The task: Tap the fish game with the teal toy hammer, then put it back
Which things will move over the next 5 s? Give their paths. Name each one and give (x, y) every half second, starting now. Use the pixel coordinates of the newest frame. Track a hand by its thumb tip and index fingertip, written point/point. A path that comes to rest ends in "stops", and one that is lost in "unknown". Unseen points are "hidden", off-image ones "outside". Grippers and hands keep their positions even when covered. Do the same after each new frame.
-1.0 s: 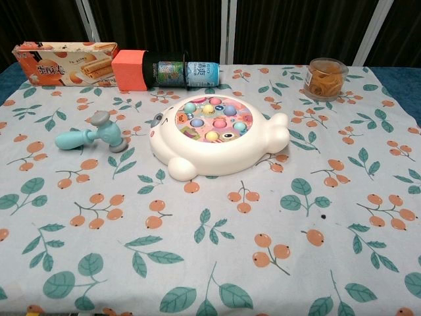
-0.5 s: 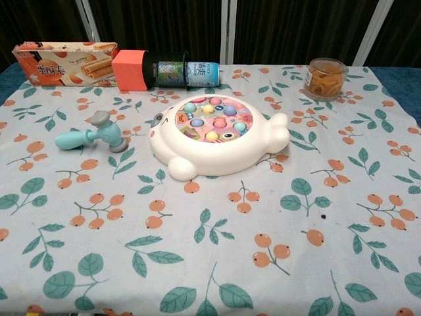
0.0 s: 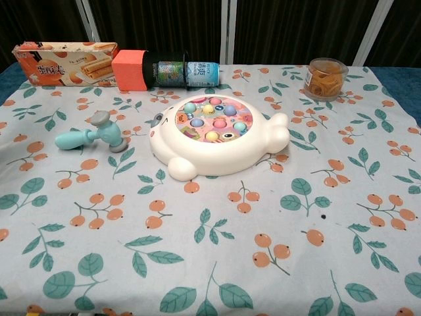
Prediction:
teal toy hammer: (95, 134) (95, 134) (95, 134) (95, 134) (95, 134) (95, 135) (98, 128) (98, 102) (128, 93) (166, 82) (176, 84)
five-fingered robot hand: outside (61, 126)/(77, 94) (88, 145)/(96, 110) (98, 144)/(102, 113) (100, 141)/(106, 113) (102, 142)/(106, 113) (103, 133)/(104, 107) (103, 106)/(107, 81) (132, 99)/(138, 72) (170, 88)/(179, 62) (181, 89)/(192, 64)

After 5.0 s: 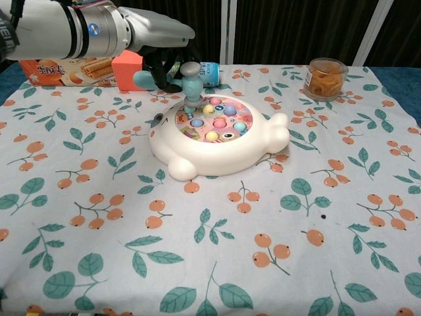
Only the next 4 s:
teal toy hammer: (176, 84) (174, 78) (175, 87) (175, 87) (149, 73) (111, 94) (98, 129) stops
five-fingered robot hand: (181, 89)/(192, 64) (182, 86)/(194, 60) (180, 93)/(194, 68) (180, 93)/(194, 68) (155, 79)/(161, 52) (116, 100)/(120, 73) (103, 136)/(112, 112) (97, 141)/(116, 114) (67, 101)/(82, 62)

